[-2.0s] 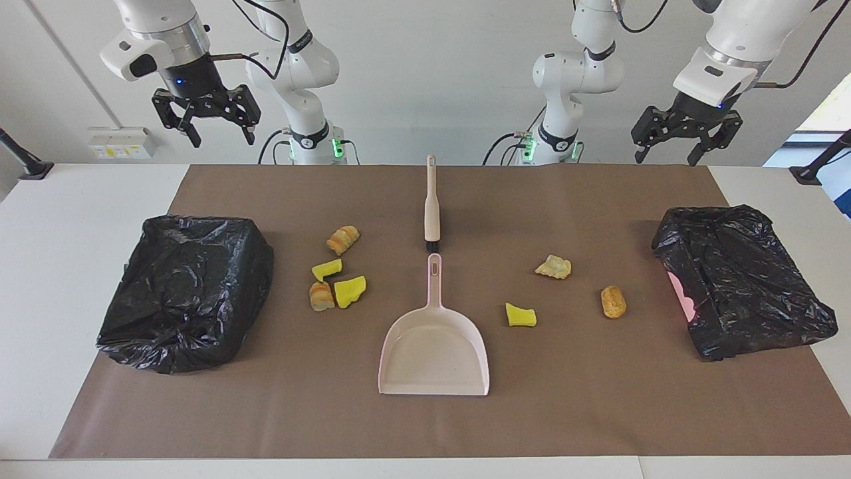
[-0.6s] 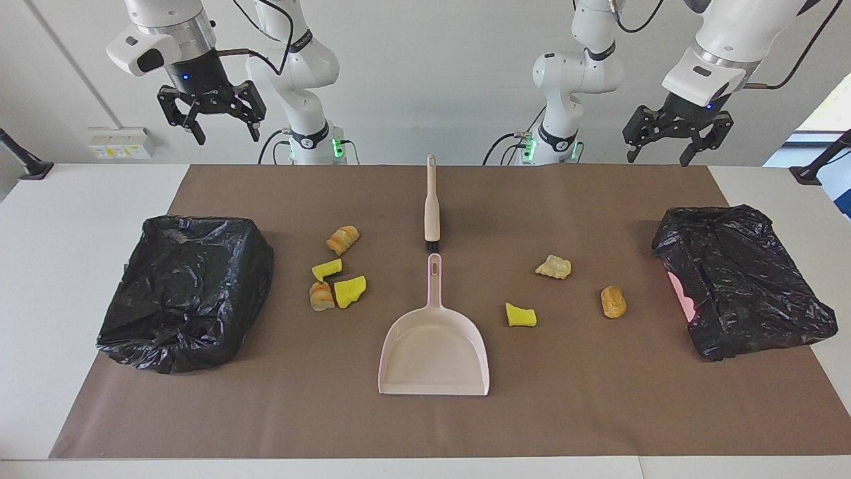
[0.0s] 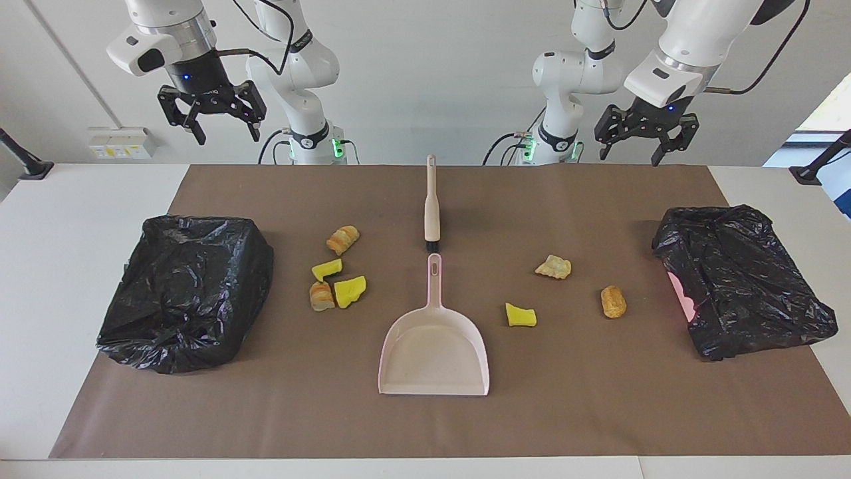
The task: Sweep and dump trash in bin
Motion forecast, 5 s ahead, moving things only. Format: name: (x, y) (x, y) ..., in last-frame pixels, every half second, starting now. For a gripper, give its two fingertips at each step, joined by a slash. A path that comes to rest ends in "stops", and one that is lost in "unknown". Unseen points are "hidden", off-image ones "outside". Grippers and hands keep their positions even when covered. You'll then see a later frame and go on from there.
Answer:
pink dustpan: (433, 346) (433, 346) (433, 346) (433, 346) (433, 346) (433, 346) (433, 346) (434, 346) (439, 338) (450, 308) (454, 281)
hand brush with beige handle: (432, 209) (432, 209) (432, 209) (432, 209) (432, 209) hidden hidden (480, 219) (542, 237) (600, 250) (629, 261)
robot's left gripper: (604, 157)/(652, 163) (531, 160)/(575, 166) (464, 168)/(502, 173) (425, 181)/(458, 185) (420, 188)/(446, 191) (425, 189)/(442, 190) (434, 188)/(443, 188) (471, 192)/(480, 192) (534, 210)/(544, 209) (590, 224)/(599, 222) (616, 241)/(625, 239)
robot's right gripper: (205, 142)/(256, 139) (205, 142)/(255, 139) (214, 153)/(262, 150) (270, 215)/(314, 211) (340, 265)/(381, 267) (397, 277)/(436, 280) (412, 283)/(450, 283) (419, 284)/(448, 283) (424, 287)/(437, 286) (409, 271)/(420, 265) (389, 259)/(393, 248)

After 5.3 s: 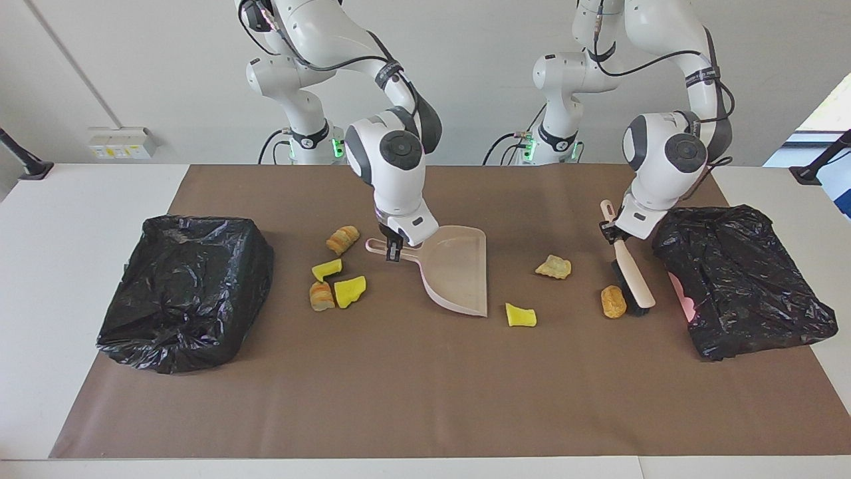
pink dustpan: (451, 267) (457, 273) (459, 274) (458, 275) (457, 275) (457, 275) (457, 275) (457, 275) (457, 275) (451, 277) (410, 284)
hand brush with beige handle: (629, 265) (586, 257) (531, 254) (509, 254) (555, 263) (604, 286) (590, 301) (529, 290) (512, 277) (510, 264) (523, 245)
pale bread chunk: (553, 267) (543, 268) (510, 276) (481, 283) (476, 283) (476, 283) (476, 283) (476, 283) (465, 277) (449, 272) (411, 280)
yellow sponge piece: (520, 315) (520, 315) (520, 315) (520, 315) (520, 315) (520, 315) (520, 315) (499, 306) (482, 296) (465, 292) (424, 302)
golden-brown bread roll: (613, 302) (591, 305) (576, 305) (576, 302) (576, 302) (576, 302) (560, 300) (508, 282) (486, 270) (470, 264) (436, 273)
robot's left gripper: (612, 242)/(621, 240) (578, 233)/(587, 231) (513, 232)/(522, 231) (488, 230)/(496, 230) (543, 230)/(552, 231) (598, 257)/(608, 256) (579, 272)/(589, 272) (527, 264)/(537, 266) (489, 243)/(498, 245) (510, 235)/(519, 236) (518, 219)/(527, 220)
robot's right gripper: (394, 260)/(395, 249) (404, 255)/(408, 245) (405, 254)/(409, 244) (404, 255)/(408, 245) (401, 256)/(406, 246) (401, 256)/(406, 246) (401, 256)/(406, 246) (401, 256)/(406, 246) (401, 256)/(405, 246) (401, 256)/(405, 246) (353, 252)/(361, 242)

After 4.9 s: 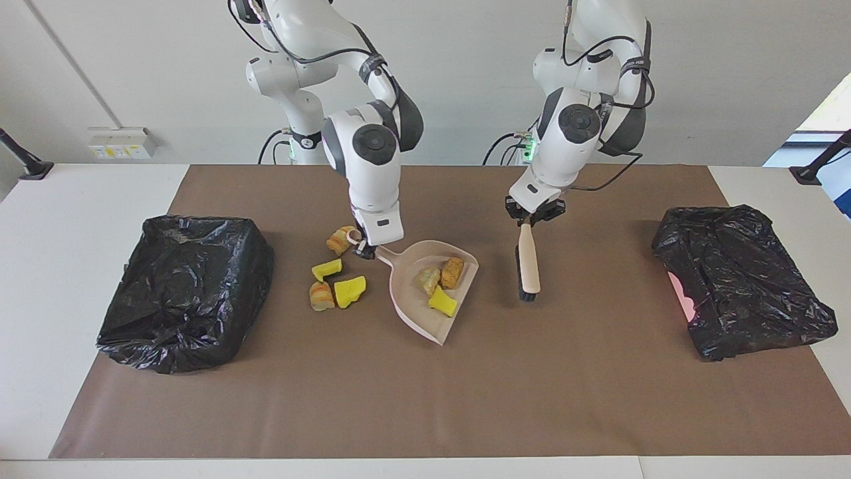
pink dustpan: (428, 285) (334, 279) (218, 268) (155, 263) (158, 262) (142, 242) (172, 219) (277, 247) (375, 278) (435, 306) (466, 321)
hand brush with beige handle: (528, 253) (503, 216) (471, 189) (456, 181) (457, 185) (455, 184) (455, 184) (455, 184) (455, 184) (455, 184) hidden
pale bread chunk: (428, 281) (339, 275) (227, 263) (164, 259) (192, 259) (192, 263) (175, 272) stops
yellow sponge piece: (443, 302) (346, 302) (232, 287) (178, 282) (209, 284) stops
golden-brown bread roll: (452, 273) (369, 271) (261, 256) (199, 250) (230, 250) (221, 252) (215, 253) hidden (215, 253) stops
robot's left gripper: (520, 225)/(530, 225) (493, 190)/(502, 190) (460, 166)/(468, 165) (447, 164)/(455, 164) (447, 167)/(455, 166) (433, 173)/(464, 172) (488, 187)/(528, 190) (562, 173)/(609, 176) (602, 163)/(653, 167) (623, 167)/(674, 171) (632, 167)/(683, 171)
robot's right gripper: (371, 256)/(377, 247) (276, 237)/(287, 229) (158, 223)/(172, 214) (83, 228)/(95, 218) (77, 243)/(83, 230) (49, 223)/(53, 210) (84, 176)/(92, 164) (222, 194)/(234, 187) (344, 217)/(357, 213) (420, 242)/(433, 241) (465, 262)/(477, 262)

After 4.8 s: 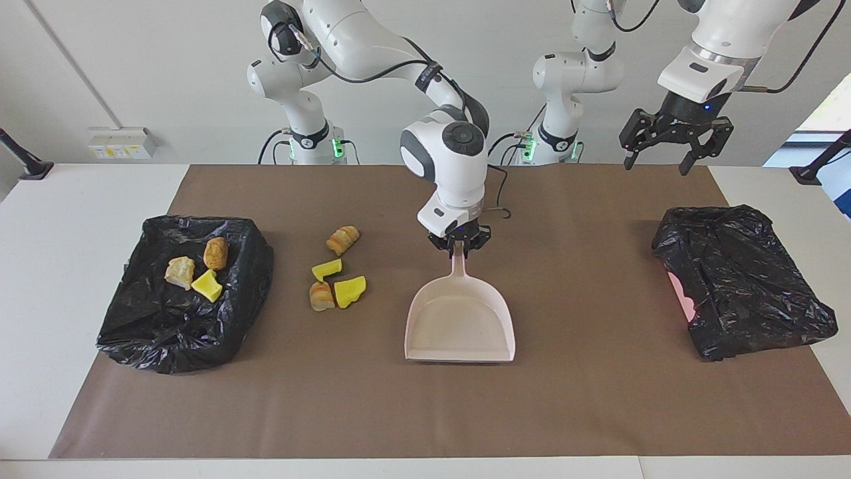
pink dustpan: (459, 318) (474, 323) (475, 323) (475, 323) (475, 323) (475, 323) (475, 323) (475, 323) (467, 328) (460, 301) (456, 273)
hand brush with beige handle: hidden hidden hidden (455, 184) (455, 184) (455, 184) (451, 182) (446, 181) (396, 185) (323, 227) (290, 268)
robot's left gripper: (631, 167)/(682, 171) (633, 166)/(685, 170) (633, 165)/(684, 169) (616, 175)/(666, 180) (526, 230)/(570, 234) (465, 261)/(502, 264) (458, 263)/(493, 267) (463, 267)/(483, 269) (469, 269)/(482, 271) (487, 249)/(498, 255) (501, 234)/(507, 244)
robot's right gripper: (452, 257)/(465, 257) (466, 264)/(478, 264) (441, 236)/(478, 234) (430, 178)/(465, 174) (435, 155)/(464, 151) (434, 154)/(463, 150) (444, 157)/(453, 155) (439, 154)/(447, 153) (387, 150)/(396, 150) (325, 185)/(335, 186) (282, 229)/(292, 229)

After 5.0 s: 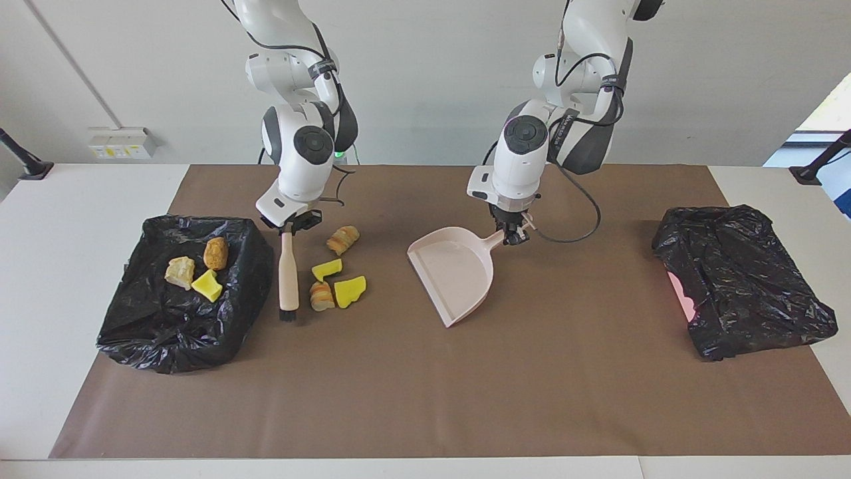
pink dustpan: (456, 270) (450, 264) (449, 260) (450, 258) (453, 252) (453, 243) (449, 239) (449, 239) (449, 239) (452, 242) (461, 249)
hand brush with beige handle: (287, 271) (321, 279) (382, 266) (419, 255) (371, 235) (321, 221) (309, 217) (355, 222) (408, 219) (431, 216) (423, 202)
striped croissant piece: (342, 239) (342, 239) (342, 239) (342, 239) (342, 239) (342, 239) (342, 239) (378, 236) (425, 232) (447, 232) (455, 238)
small yellow-green sponge piece: (326, 270) (341, 264) (377, 247) (390, 241) (391, 241) (391, 241) (391, 241) (405, 242) (439, 238) (458, 238) (468, 245)
striped croissant piece: (320, 295) (337, 293) (409, 277) (445, 277) (449, 275) (448, 265) (444, 261) (444, 261) (453, 258) (460, 259) (469, 267)
large yellow-green sponge piece: (348, 290) (359, 286) (434, 268) (462, 257) (465, 251) (464, 243) (460, 239) (460, 239) (465, 235) (469, 235) (479, 242)
robot's right gripper: (282, 232)/(292, 232) (313, 240)/(323, 240) (379, 226)/(388, 225) (424, 218)/(434, 216) (372, 192)/(382, 193) (328, 182)/(337, 184) (312, 180)/(321, 181) (354, 190)/(363, 190) (411, 184)/(420, 183) (436, 180)/(445, 178) (408, 168)/(418, 167)

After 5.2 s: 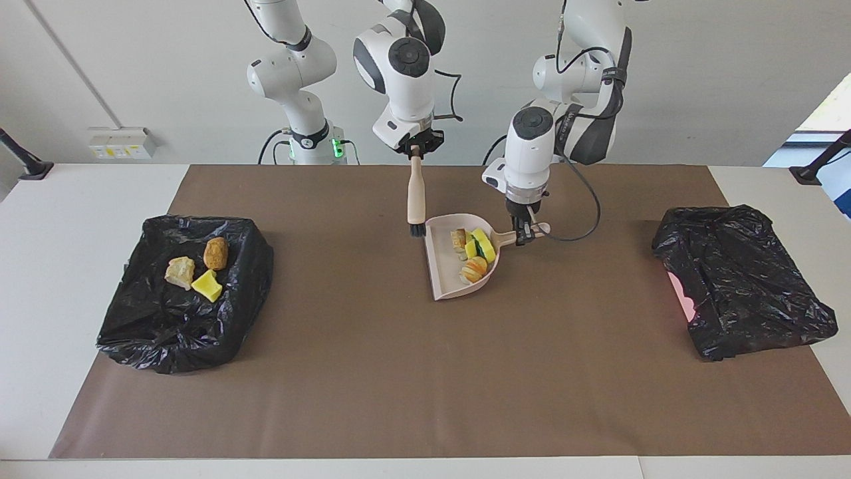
pink dustpan: (465, 253) (560, 253) (683, 248) (775, 246) (809, 244) (820, 237) (824, 227) (786, 235) (684, 272) (575, 301) (509, 314)
striped croissant piece: (459, 241) (552, 241) (666, 234) (755, 232) (759, 241) (731, 249) (721, 251) (721, 251) hidden (721, 251) (721, 251)
small yellow-green sponge piece: (472, 247) (570, 251) (693, 243) (786, 239) (806, 235) (776, 244) (755, 250) (751, 249) hidden (751, 249) (751, 249)
striped croissant piece: (473, 270) (570, 275) (699, 271) (794, 267) (816, 266) (777, 270) (754, 273) (754, 273) hidden (754, 273) (754, 273)
large yellow-green sponge piece: (484, 245) (587, 246) (712, 238) (804, 232) (827, 232) (782, 239) (763, 254) (774, 263) hidden (774, 263) (774, 263)
robot's left gripper: (519, 236)/(522, 245) (615, 235)/(620, 246) (741, 217)/(753, 228) (848, 203)/outside outside outside outside outside (725, 220)/(740, 228) (595, 236)/(610, 241) (480, 256)/(493, 258)
robot's right gripper: (411, 157)/(421, 157) (414, 157)/(423, 157) (414, 167)/(422, 167) (413, 167)/(422, 168) (409, 180)/(441, 180) (369, 207)/(406, 208) (317, 216)/(359, 216) (273, 186)/(318, 190) (214, 151)/(260, 158) (183, 149)/(232, 152) (189, 158)/(237, 161)

